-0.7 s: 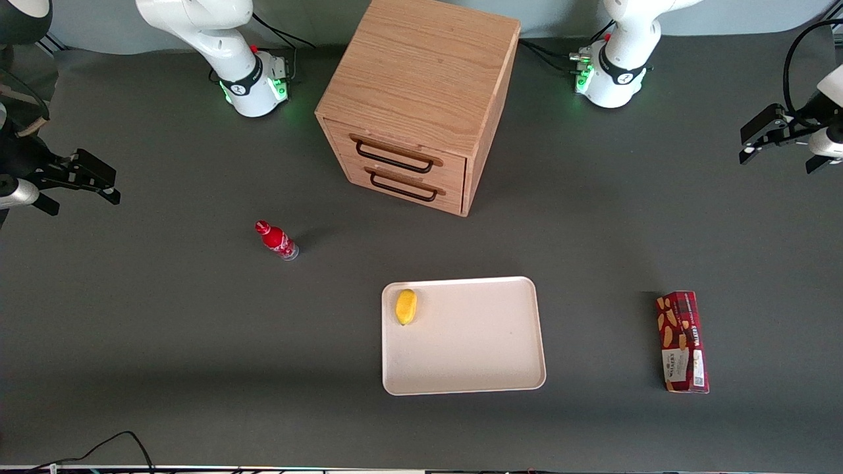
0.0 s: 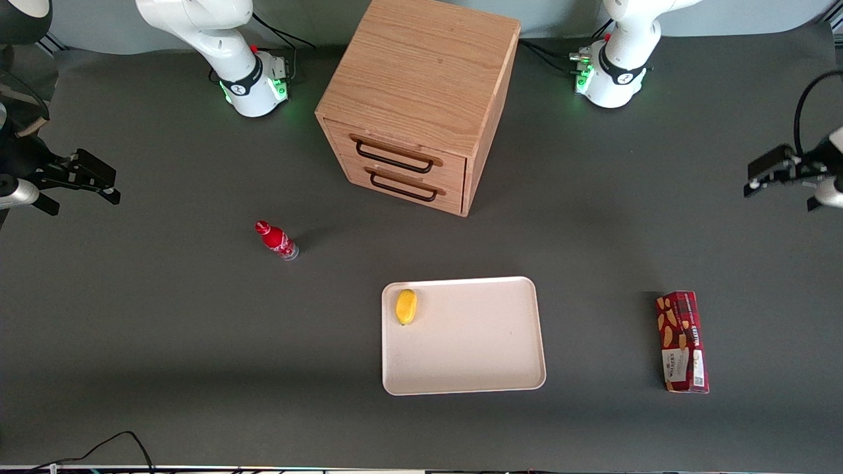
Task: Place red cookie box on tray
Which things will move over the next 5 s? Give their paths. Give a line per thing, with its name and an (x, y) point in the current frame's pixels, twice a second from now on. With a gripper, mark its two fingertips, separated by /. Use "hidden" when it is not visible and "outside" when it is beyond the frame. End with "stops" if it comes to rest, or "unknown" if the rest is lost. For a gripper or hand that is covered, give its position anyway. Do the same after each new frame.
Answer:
red cookie box: (681, 342) (681, 342) (681, 342) (681, 342) (695, 346) (714, 301) (647, 243) (548, 268) (518, 310) (518, 333) (518, 334)
gripper: (745, 196)/(804, 208) (724, 312)/(776, 316) (687, 357)/(733, 360) (671, 361)/(705, 364) (692, 367)/(701, 368) (733, 335)/(740, 336) (656, 250)/(664, 250) (542, 292)/(549, 291) (517, 340)/(523, 339) (517, 354)/(523, 354) (512, 360)/(547, 357)

